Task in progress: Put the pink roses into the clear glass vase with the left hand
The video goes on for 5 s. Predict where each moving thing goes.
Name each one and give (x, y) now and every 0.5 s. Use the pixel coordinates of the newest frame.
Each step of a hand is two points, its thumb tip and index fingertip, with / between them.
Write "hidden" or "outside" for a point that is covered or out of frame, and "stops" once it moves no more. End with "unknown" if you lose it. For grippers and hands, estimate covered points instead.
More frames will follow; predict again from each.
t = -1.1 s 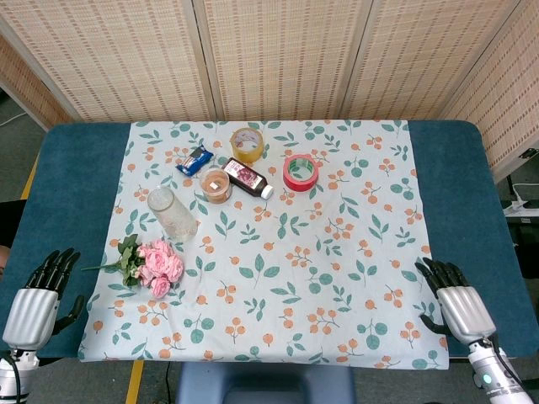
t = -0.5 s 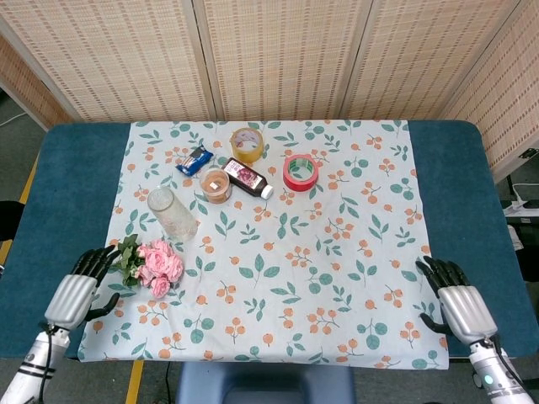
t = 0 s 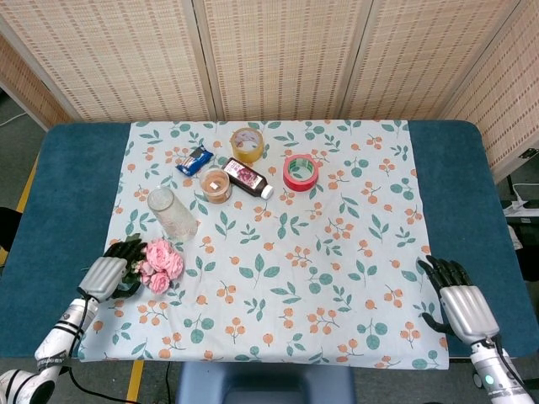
pink rose bouquet: (147, 264) (146, 265) (113, 247) (65, 205) (53, 128) (100, 122) (142, 145) (162, 165) (171, 183) (161, 204) (160, 203)
left robot hand: (138, 284)/(146, 250) (140, 275)/(141, 257) (114, 264)/(112, 249) (76, 232)/(72, 216) (70, 156)/(65, 138) (116, 150)/(112, 133) (150, 171)/(146, 151) (160, 189)/(154, 156) (165, 207)/(148, 138) (160, 233)/(148, 169) (117, 253)/(103, 209)

